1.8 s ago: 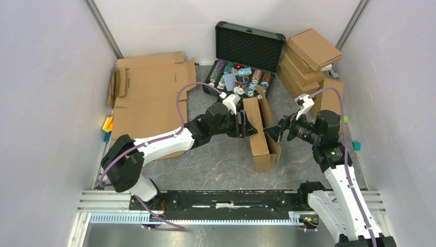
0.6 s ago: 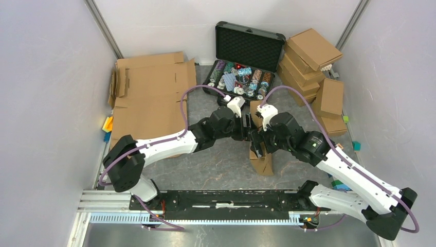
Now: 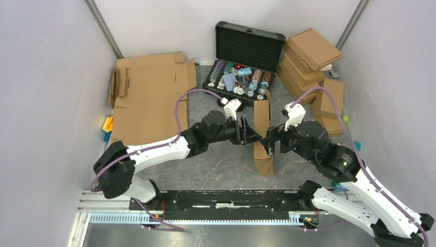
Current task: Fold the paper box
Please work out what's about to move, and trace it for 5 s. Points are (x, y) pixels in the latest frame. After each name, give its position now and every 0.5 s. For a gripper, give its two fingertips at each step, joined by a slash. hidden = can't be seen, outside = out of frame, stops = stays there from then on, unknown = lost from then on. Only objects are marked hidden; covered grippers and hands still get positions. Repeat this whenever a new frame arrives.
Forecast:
brown cardboard box with lid: (264, 136) (264, 136) (265, 136) (270, 136) (276, 136) (278, 138) (279, 138) (283, 139) (287, 139) (291, 139) (291, 139)
robot's left gripper: (254, 137)/(262, 138) (254, 154)/(264, 157) (252, 157)/(264, 162) (255, 152)/(267, 157) (262, 152)/(274, 157) (264, 153)/(277, 159) (264, 153)/(277, 159) (263, 152)/(277, 158) (257, 143)/(271, 147) stops
robot's right gripper: (261, 139)/(280, 131) (267, 142)/(285, 135) (270, 141)/(288, 135) (270, 142)/(288, 136) (270, 144)/(286, 139) (273, 143)/(288, 139) (279, 131)/(301, 128) (289, 117)/(312, 116) (329, 114)/(330, 114) (310, 124)/(329, 133) (315, 138)/(333, 148)

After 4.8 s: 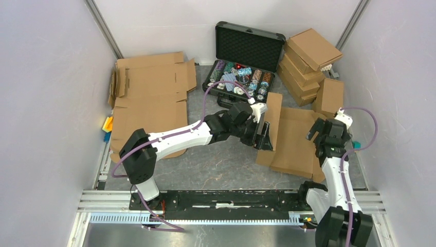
brown cardboard box with lid: (291, 139) (291, 139) (287, 136) (272, 128) (265, 127) (268, 135) (270, 141) (270, 140) (269, 140) (266, 142) (247, 147)
robot's left gripper: (259, 144)/(272, 149) (260, 145)/(272, 150) (258, 145)/(271, 150) (232, 138)/(243, 142) (216, 143)/(227, 146) (221, 126)/(234, 129) (242, 111)/(259, 120) (235, 115)/(251, 124) (218, 137)/(229, 144) (215, 147)/(215, 147) (193, 153)/(193, 153)
robot's right gripper: (314, 134)/(333, 144) (314, 139)/(328, 148) (316, 136)/(316, 136) (302, 121)/(302, 121) (278, 103)/(280, 103) (285, 129)/(306, 129) (288, 135)/(308, 139) (294, 134)/(314, 140) (296, 138)/(316, 145) (292, 137)/(310, 146) (291, 138)/(311, 144)

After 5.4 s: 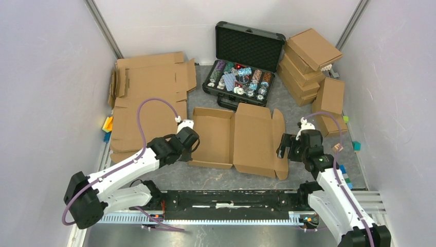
brown cardboard box with lid: (238, 140) (248, 141) (249, 139) (251, 138) (259, 137) (260, 133) (254, 128) (255, 121) (255, 116) (255, 119) (253, 122)
robot's left gripper: (186, 154)/(186, 154) (197, 165)/(200, 165) (204, 163)/(212, 164) (207, 163)/(215, 164) (207, 166)/(220, 169) (207, 134)/(222, 135) (211, 107)/(225, 108) (224, 102)/(225, 102) (224, 98)/(224, 98) (226, 100)/(226, 100) (226, 104)/(226, 104)
robot's right gripper: (277, 150)/(295, 153) (278, 150)/(295, 157) (280, 156)/(296, 168) (277, 163)/(287, 174) (289, 152)/(289, 152) (291, 136)/(291, 136) (290, 120)/(290, 120) (287, 114)/(287, 114) (285, 107)/(285, 107) (284, 112)/(284, 112) (282, 114)/(283, 115)

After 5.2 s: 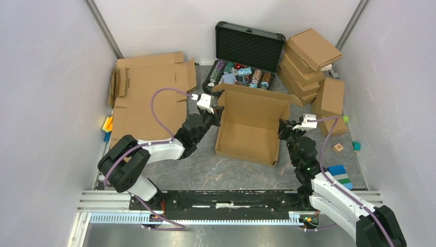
brown cardboard box with lid: (253, 123) (253, 128) (254, 132) (254, 132) (254, 132) (255, 132) (255, 132) (255, 133) (255, 134) (256, 135) (257, 139)
robot's left gripper: (224, 107)/(224, 107) (225, 114)/(225, 114) (225, 114)/(225, 114) (225, 114)/(225, 114) (225, 115)/(225, 115) (226, 115)/(226, 115) (226, 115)/(226, 115) (226, 115)/(226, 115) (229, 115)/(229, 115) (230, 119)/(230, 119) (216, 140)/(229, 144)
robot's right gripper: (280, 118)/(282, 119) (275, 129)/(287, 130) (277, 130)/(296, 129) (288, 122)/(312, 114) (271, 112)/(292, 102) (274, 106)/(294, 102) (289, 93)/(309, 99) (282, 109)/(296, 120) (282, 112)/(291, 121) (282, 116)/(292, 125) (286, 129)/(296, 135)

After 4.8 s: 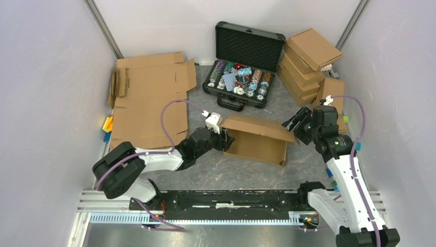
brown cardboard box with lid: (258, 139) (255, 138) (255, 140) (255, 142) (255, 141) (253, 141) (248, 140) (246, 140) (244, 140) (243, 141) (243, 143)
robot's left gripper: (225, 133)/(234, 137) (205, 151)/(219, 154) (204, 137)/(219, 137) (215, 138)/(228, 138) (220, 142)/(227, 142) (224, 141)/(227, 141) (221, 132)/(229, 134) (202, 131)/(215, 132) (211, 165)/(211, 165) (215, 168)/(215, 168) (217, 166)/(217, 166)
robot's right gripper: (284, 124)/(294, 132) (285, 137)/(295, 142) (282, 147)/(293, 152) (282, 149)/(289, 152) (281, 149)/(288, 151) (277, 147)/(286, 148) (270, 151)/(276, 152) (274, 139)/(292, 137) (267, 127)/(283, 125) (262, 124)/(272, 123) (264, 141)/(272, 140)

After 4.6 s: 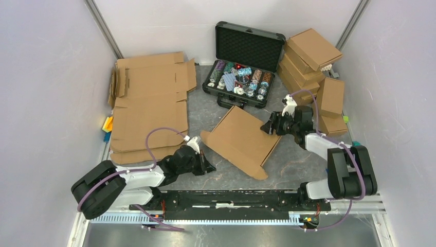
brown cardboard box with lid: (243, 141) (243, 144) (243, 147) (243, 149) (243, 149) (244, 147) (247, 140) (253, 135) (264, 130) (267, 125) (275, 122)
robot's left gripper: (215, 168)/(215, 168) (218, 165)/(218, 165) (217, 165)/(217, 165) (217, 164)/(217, 164) (219, 162)/(219, 162) (226, 154)/(226, 154) (233, 145)/(233, 145) (240, 138)/(240, 138) (258, 126)/(258, 126) (270, 114)/(270, 114) (277, 110)/(277, 110)
robot's right gripper: (261, 127)/(271, 127) (264, 144)/(273, 143) (265, 140)/(270, 139) (268, 138)/(271, 138) (268, 137)/(271, 137) (269, 137)/(271, 137) (271, 134)/(273, 134) (276, 130)/(279, 131) (281, 129)/(284, 130) (281, 135)/(284, 136) (282, 138)/(286, 139)

